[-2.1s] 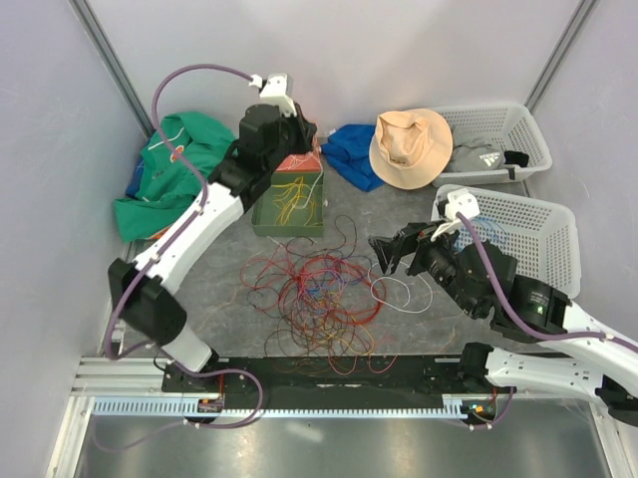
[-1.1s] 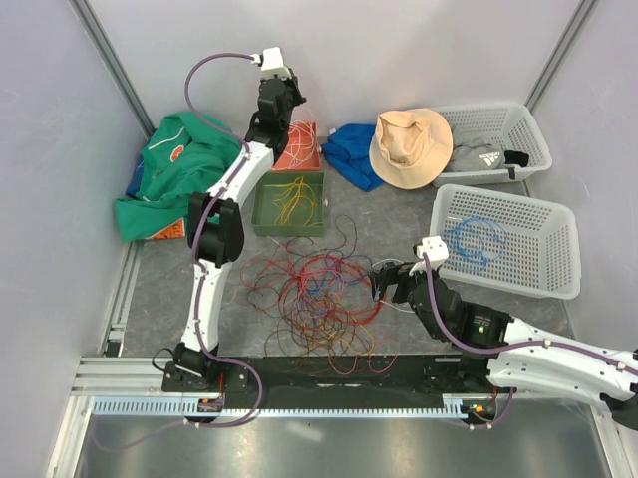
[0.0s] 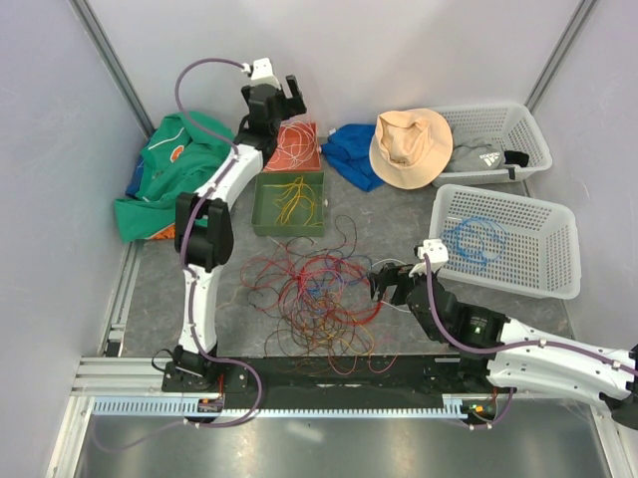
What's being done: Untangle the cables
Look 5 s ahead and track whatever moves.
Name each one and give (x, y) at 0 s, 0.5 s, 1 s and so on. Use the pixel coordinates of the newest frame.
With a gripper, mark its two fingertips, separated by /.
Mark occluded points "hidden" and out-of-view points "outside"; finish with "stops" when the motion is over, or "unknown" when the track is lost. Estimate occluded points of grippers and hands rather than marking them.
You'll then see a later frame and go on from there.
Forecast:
white cable: (400, 287) (400, 287) (400, 287) (393, 288) (382, 291) (363, 288) (366, 287) (365, 282) (362, 281) (363, 283) (348, 265)
robot's left gripper: (270, 102)/(299, 95) (278, 143)/(304, 130) (323, 232)/(354, 229) (304, 262)/(332, 258) (291, 264)/(317, 260) (299, 254)/(317, 260) (334, 265)/(339, 279) (345, 293)/(348, 311) (347, 286)/(357, 301) (362, 289)/(365, 294) (348, 281)/(348, 281)
robot's right gripper: (369, 272)/(401, 268) (373, 277)/(405, 274) (372, 293)/(391, 291) (373, 301)/(387, 299) (369, 295)/(369, 295) (354, 261)/(354, 261) (352, 261)/(352, 261) (361, 246)/(361, 246) (353, 244)/(353, 244) (353, 245)/(353, 245) (363, 243)/(396, 240)

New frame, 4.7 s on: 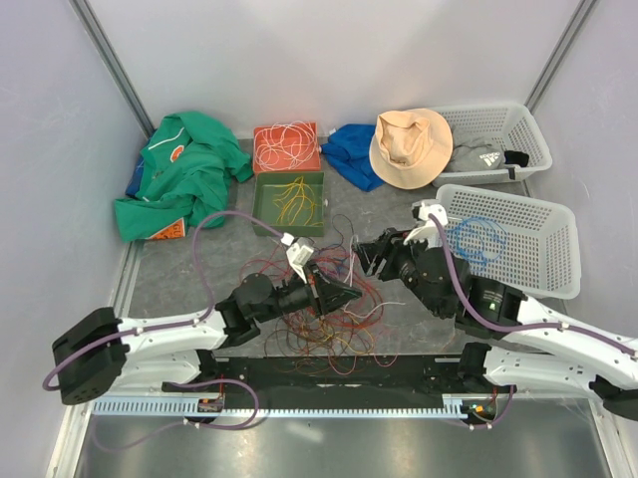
white cable: (365, 286) (332, 245) (311, 176) (301, 151) (294, 143) stops
robot's left gripper: (361, 291)/(361, 291) (331, 252)/(331, 252) (325, 148)/(325, 148) (291, 89)/(291, 89) (286, 82)/(286, 82) (288, 110)/(288, 110) (283, 125)/(309, 118) (267, 120)/(298, 110) (313, 251)/(346, 252) (292, 308)/(323, 299) (318, 303)/(337, 298)
robot's right gripper: (354, 244)/(374, 241) (378, 250)/(411, 249) (389, 261)/(421, 261) (382, 281)/(412, 280) (378, 287)/(408, 286) (377, 287)/(408, 286) (376, 284)/(407, 283) (373, 289)/(404, 286) (354, 303)/(382, 294) (362, 298)/(391, 292) (373, 298)/(402, 293)

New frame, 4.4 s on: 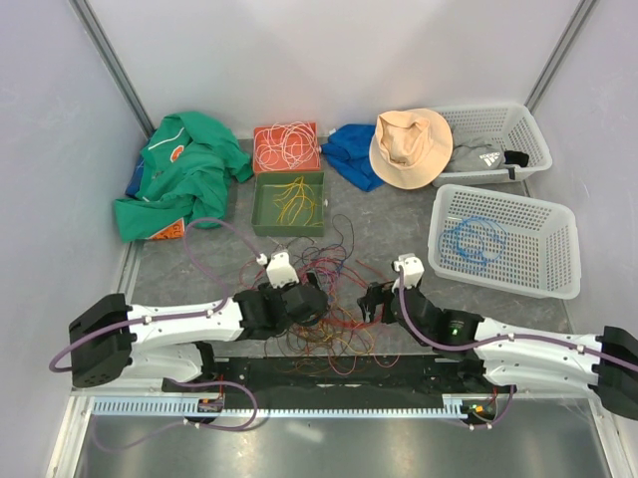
light blue cable: (321, 284) (322, 284) (324, 284) (325, 285) (323, 286) (321, 287) (321, 287) (324, 285) (339, 266) (345, 252) (343, 247)
robot's left gripper: (294, 304)/(325, 295) (315, 306)/(339, 300) (322, 299)/(322, 299) (310, 291)/(310, 291) (277, 284)/(277, 284) (267, 288)/(267, 288) (268, 288)/(268, 288) (268, 289)/(268, 289) (276, 287)/(306, 284) (287, 234)/(312, 246) (337, 233)/(357, 262)
robot's right gripper: (359, 300)/(388, 293) (373, 297)/(402, 292) (374, 301)/(403, 296) (357, 286)/(384, 277) (332, 296)/(349, 286) (322, 299)/(337, 290) (317, 303)/(327, 297) (322, 283)/(322, 283) (354, 243)/(354, 243) (361, 221)/(361, 221) (350, 219)/(350, 219)

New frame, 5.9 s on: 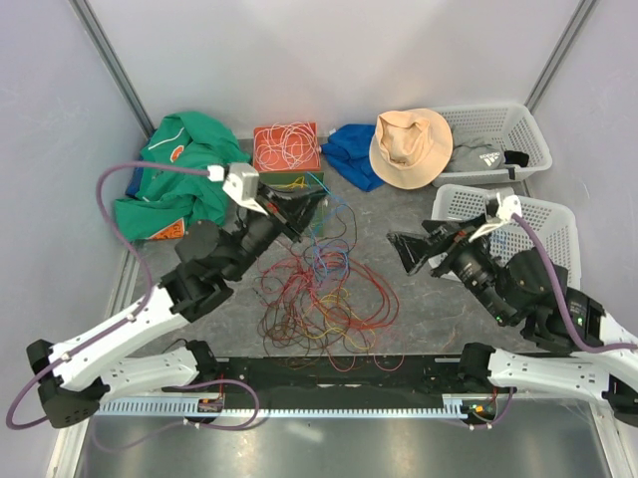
light blue cable: (328, 235) (332, 235) (337, 237) (340, 240) (340, 239) (356, 228) (373, 220) (386, 212) (396, 203) (411, 183) (439, 177)
robot's left gripper: (327, 187)/(327, 187) (333, 192)/(333, 192) (339, 203)/(339, 203) (342, 217)/(342, 217) (336, 221)/(336, 221) (300, 228)/(326, 232) (305, 259)/(328, 271) (332, 248)/(353, 264) (348, 255)/(348, 255) (317, 290)/(317, 290) (305, 301)/(305, 301)
robot's right gripper: (388, 231)/(421, 221) (367, 243)/(396, 226) (340, 233)/(370, 212) (343, 201)/(374, 191) (347, 190)/(352, 189) (379, 175)/(379, 175) (389, 163)/(389, 163) (387, 168)/(387, 168) (392, 165)/(392, 165) (450, 130)/(450, 130) (489, 129)/(489, 129)

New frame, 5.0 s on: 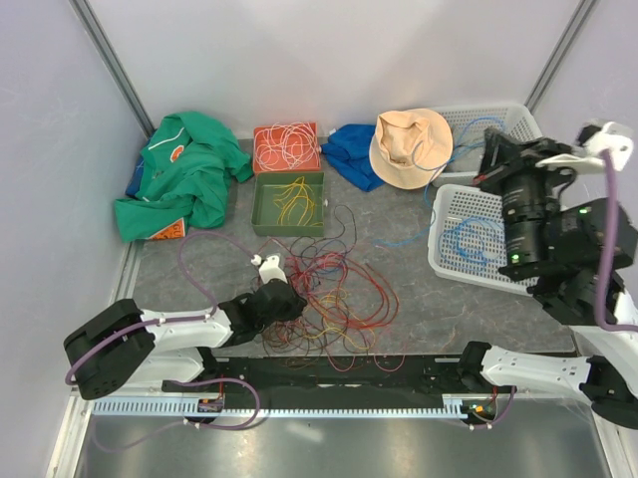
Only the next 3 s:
light blue cable: (442, 177) (543, 145) (488, 157) (452, 171) (463, 202) (474, 233) (473, 238)
robot's left gripper: (305, 301)/(305, 301) (311, 299)/(311, 299) (313, 305)/(318, 304) (300, 312)/(324, 309) (295, 314)/(318, 311) (292, 318)/(314, 314) (284, 312)/(308, 307)
robot's right gripper: (495, 127)/(495, 127) (578, 96)/(578, 96) (509, 129)/(509, 129) (470, 127)/(470, 127) (513, 176)/(513, 176) (492, 221)/(506, 238) (455, 178)/(484, 200)

